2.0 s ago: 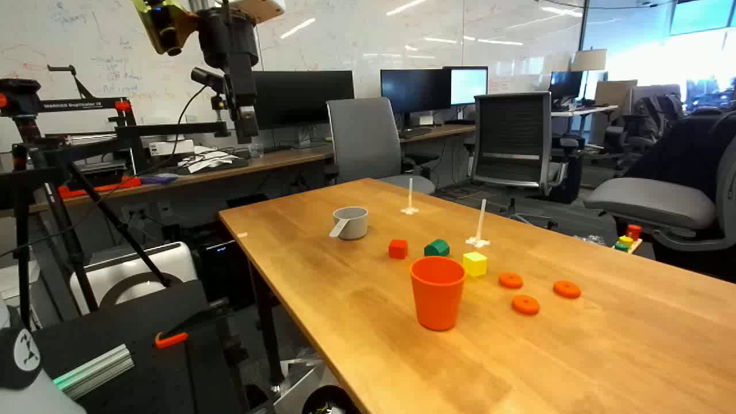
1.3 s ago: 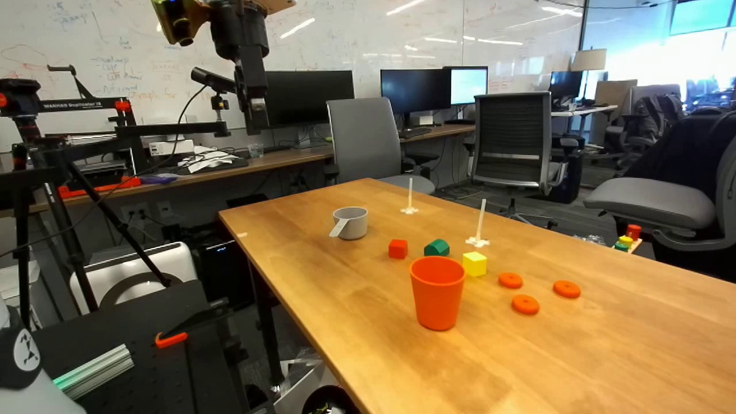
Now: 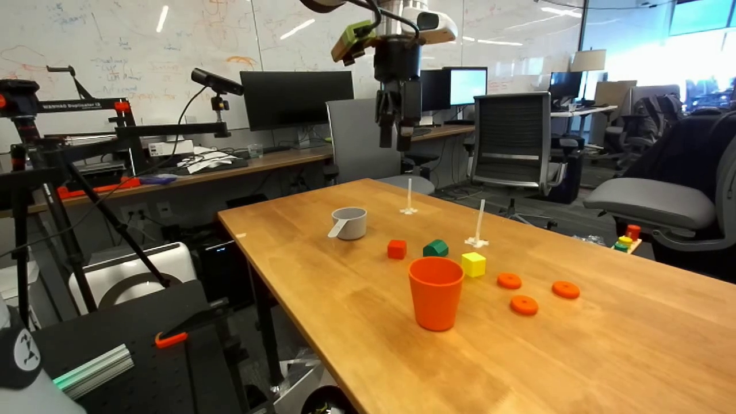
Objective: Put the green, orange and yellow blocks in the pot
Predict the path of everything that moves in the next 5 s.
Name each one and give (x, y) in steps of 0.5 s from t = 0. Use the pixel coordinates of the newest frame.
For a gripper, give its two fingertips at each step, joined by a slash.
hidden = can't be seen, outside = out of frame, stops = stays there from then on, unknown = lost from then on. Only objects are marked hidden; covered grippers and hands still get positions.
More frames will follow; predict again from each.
green block: (436, 250) (436, 250) (436, 250) (436, 250) (436, 250) (436, 250) (436, 250) (436, 250) (437, 249) (435, 232) (398, 168)
gripper: (404, 151)/(387, 148) (422, 165)/(405, 160) (447, 194)/(432, 182) (440, 231)/(431, 218) (444, 247)/(436, 234) (440, 249)/(432, 236) (438, 254)/(430, 241) (442, 257)/(435, 244) (444, 260)/(440, 252) (443, 240)/(440, 231) (402, 168)/(399, 160)

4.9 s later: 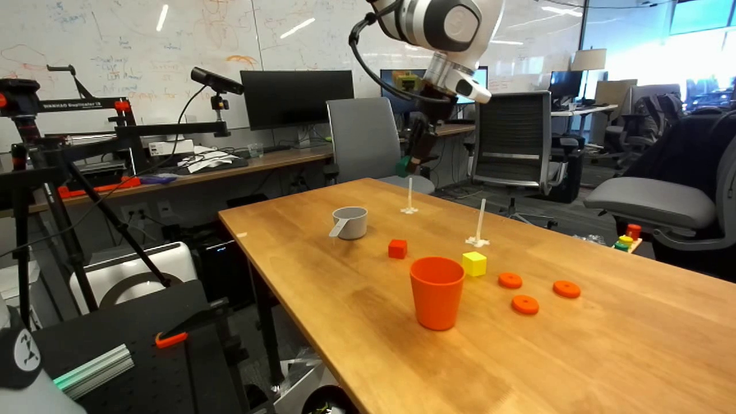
green block: (405, 167) (351, 179) (341, 194) (343, 201) (348, 216) (350, 222) stops
gripper: (410, 173)/(407, 164) (356, 182)/(354, 173) (337, 208)/(336, 199) (344, 207)/(342, 198) (356, 212)/(352, 200) (384, 205)/(378, 193) (397, 212)/(398, 200) (399, 220)/(403, 206) (389, 241)/(399, 226) (386, 237)/(402, 225) (375, 251)/(394, 241)

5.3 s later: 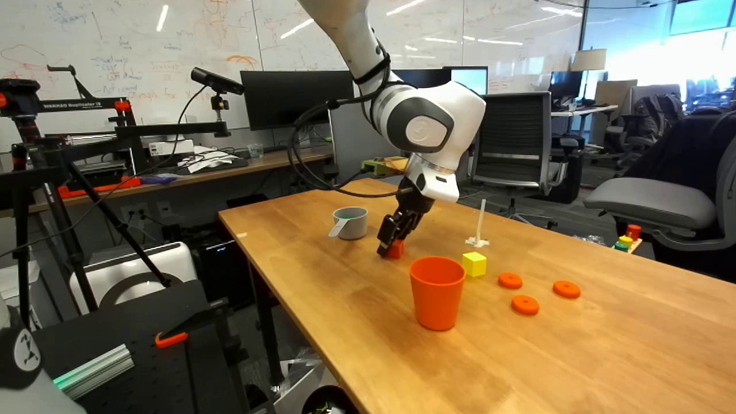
orange block: (393, 248) (388, 235) (372, 211) (362, 194) (362, 193) (363, 199) (355, 198) (356, 202) (360, 202) (365, 202) (349, 186)
gripper: (381, 255)/(395, 247) (388, 247)/(395, 241) (361, 217)/(367, 211) (351, 196)/(357, 190) (355, 201)/(361, 195) (353, 205)/(359, 199) (345, 203)/(351, 197) (347, 207)/(352, 201) (348, 207)/(353, 201) (355, 207)/(360, 201) (359, 198)/(364, 190)

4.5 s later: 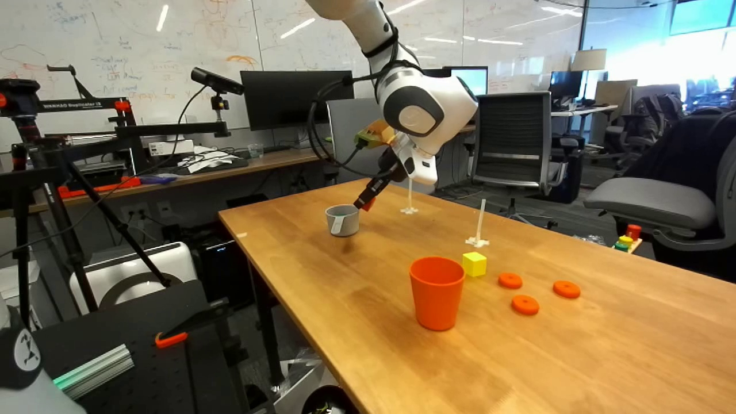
orange block: (366, 202) (348, 185) (330, 167) (331, 156) (368, 160) (376, 160) (339, 200) (325, 205) (334, 202) (342, 202) (342, 202)
gripper: (356, 207)/(362, 201) (357, 195)/(362, 188) (305, 155)/(310, 148) (317, 173)/(322, 165) (357, 177)/(360, 169) (369, 164)/(373, 157) (328, 213)/(332, 207) (316, 214)/(324, 203) (329, 195)/(339, 180) (351, 159)/(361, 143) (426, 185)/(441, 165)

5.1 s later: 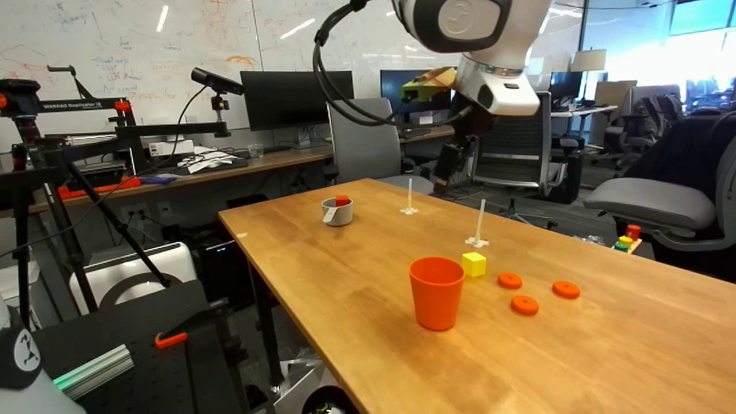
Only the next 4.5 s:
yellow block: (474, 265) (474, 265) (474, 265) (474, 265) (474, 265) (474, 261) (455, 228) (392, 187) (347, 185) (330, 194)
gripper: (438, 193)/(454, 172) (465, 235)/(484, 213) (451, 244)/(468, 224) (446, 253)/(467, 234) (450, 269)/(476, 250) (464, 272)/(479, 261) (457, 236)/(465, 228) (385, 180)/(390, 174) (342, 186)/(346, 180) (329, 195)/(335, 187)

